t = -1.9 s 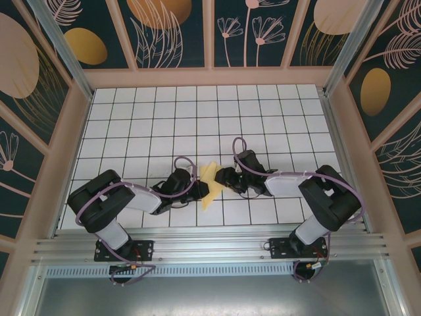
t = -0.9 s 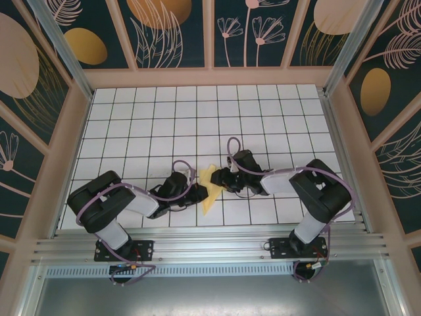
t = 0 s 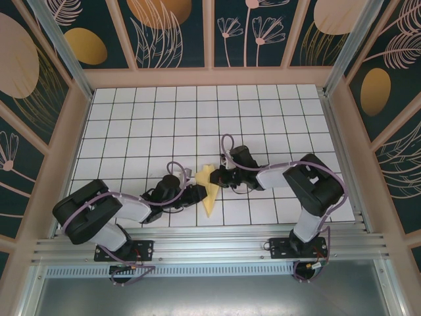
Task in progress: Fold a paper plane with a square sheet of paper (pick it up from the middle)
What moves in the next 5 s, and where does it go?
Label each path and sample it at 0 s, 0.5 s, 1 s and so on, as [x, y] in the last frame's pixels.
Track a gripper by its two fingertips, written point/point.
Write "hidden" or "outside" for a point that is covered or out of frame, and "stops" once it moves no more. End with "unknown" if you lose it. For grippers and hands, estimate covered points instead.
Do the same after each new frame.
yellow folded paper: [208, 186] [222, 177] [234, 180] [224, 182] [217, 180] [216, 179] [219, 180] [222, 181] stops
robot's left gripper: [205, 194]/[209, 192] [193, 186]/[197, 184] [175, 183]/[181, 180] [164, 182]/[169, 179] [168, 186]/[173, 183] [182, 191]/[187, 189] [188, 191]/[193, 188] [198, 188]/[205, 185] [212, 191]/[221, 186] [216, 189]/[223, 184] [224, 186]/[227, 184]
robot's right gripper: [209, 180]/[209, 181] [221, 174]/[222, 174] [235, 168]/[237, 167] [212, 177]/[218, 174] [202, 171]/[216, 167] [217, 188]/[218, 188] [226, 187]/[227, 187] [235, 189]/[235, 189] stops

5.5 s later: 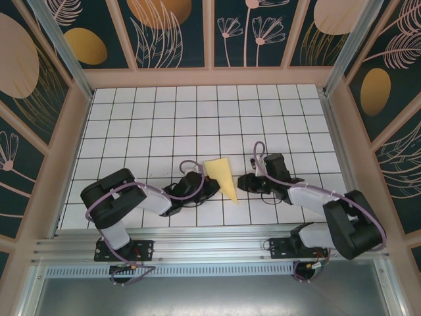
robot's left gripper: [219, 185]/[219, 185] [218, 184]/[218, 184] [223, 183]/[223, 183] [225, 182]/[225, 182] [224, 181]/[224, 181] [217, 183]/[224, 178] [202, 180]/[209, 175] [202, 184]/[209, 179] [206, 182]/[214, 177] [215, 180]/[222, 176] [224, 179]/[230, 175]
robot's right gripper: [237, 183]/[240, 184] [230, 190]/[235, 187] [229, 188]/[236, 185] [228, 193]/[235, 188] [230, 190]/[231, 189] [230, 189]/[230, 189] [224, 189]/[224, 188] [223, 192]/[223, 192] [228, 190]/[228, 190] [231, 190]/[231, 191] [234, 190]/[234, 190]

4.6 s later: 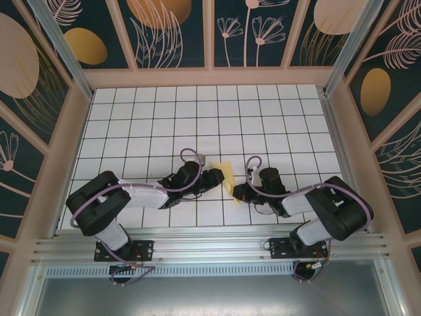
yellow folded paper: [226, 178] [228, 178] [230, 178] [231, 177] [234, 174] [238, 171] [240, 170] [240, 170] [235, 172] [219, 174] [206, 176]
robot's left gripper: [217, 179]/[223, 175] [226, 179]/[232, 175] [229, 180]/[235, 176] [230, 179]/[237, 176] [231, 179]/[237, 176] [232, 177]/[238, 174] [233, 177]/[238, 174] [233, 177]/[238, 174] [229, 178]/[235, 176] [208, 181]/[215, 177] [185, 180]/[193, 175]
robot's right gripper: [231, 191]/[231, 191] [234, 190]/[234, 190] [233, 190]/[235, 191] [231, 189]/[237, 191] [233, 188]/[240, 189] [238, 185]/[246, 184] [247, 172]/[255, 173] [248, 177]/[253, 178] [244, 180]/[245, 180] [229, 183]/[229, 183] [216, 186]/[216, 187]

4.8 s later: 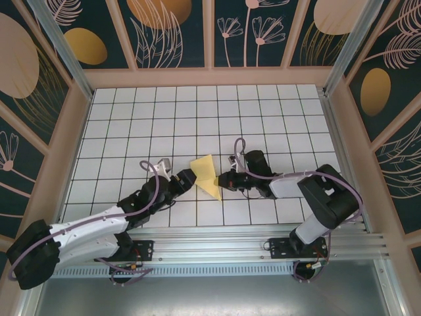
yellow folded paper: [206, 175] [206, 178] [206, 180] [207, 181] [214, 182] [216, 182] [216, 182] [218, 182] [219, 182] stops
robot's left gripper: [188, 177]/[195, 172] [189, 183]/[198, 178] [190, 180]/[199, 176] [189, 181]/[198, 177] [195, 185]/[204, 181] [205, 187]/[215, 182] [205, 188]/[215, 182] [205, 191]/[216, 184] [209, 190]/[216, 185] [212, 188]/[218, 185] [215, 187]/[220, 183]
robot's right gripper: [215, 182]/[216, 182] [216, 186]/[220, 188] [217, 182]/[218, 183] [212, 187]/[212, 187] [223, 188]/[223, 188] [225, 188]/[225, 188] stops

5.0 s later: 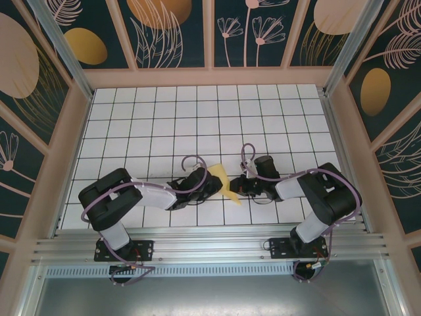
robot's left gripper: [215, 187]/[220, 184] [222, 182]/[224, 181] [220, 182]/[220, 182] [217, 180]/[217, 180] [218, 181]/[218, 181] [217, 181]/[217, 181] [212, 181]/[218, 177] [201, 176]/[210, 171] [201, 181]/[213, 174] [206, 180]/[214, 174] [209, 179]/[210, 178]
robot's right gripper: [228, 188]/[228, 188] [228, 187]/[228, 188] [230, 180]/[234, 180] [226, 195]/[232, 191] [222, 197]/[228, 191] [224, 193]/[227, 191] [225, 191]/[225, 191] [224, 192]/[224, 191] [224, 192]/[224, 192] [221, 195]/[222, 195] [220, 198]/[224, 194]

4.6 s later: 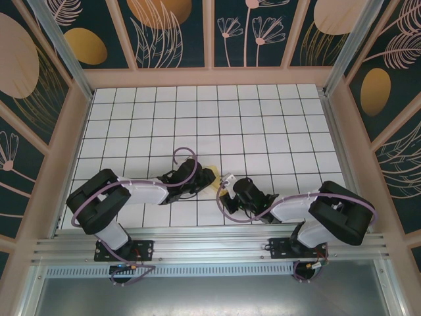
yellow folded paper: [215, 181] [214, 182] [214, 182] [212, 182] [214, 182] [218, 182] [220, 182] [224, 182] stops
robot's left gripper: [207, 180]/[213, 176] [209, 179]/[210, 178] [211, 177]/[211, 177] [209, 179]/[209, 179] [206, 179]/[212, 175] [201, 171]/[208, 167] [211, 178]/[215, 176] [218, 182]/[222, 180] [225, 181]/[229, 179] [227, 180]/[231, 178] [228, 179]/[232, 177]
robot's right gripper: [221, 196]/[222, 195] [218, 197]/[223, 193] [218, 199]/[222, 196] [219, 198]/[219, 198] [221, 199]/[222, 199] [221, 195]/[221, 195] [224, 197]/[224, 197] [226, 197]/[226, 197] [227, 196]/[227, 196] [230, 194]/[235, 196] [230, 192]/[236, 194]

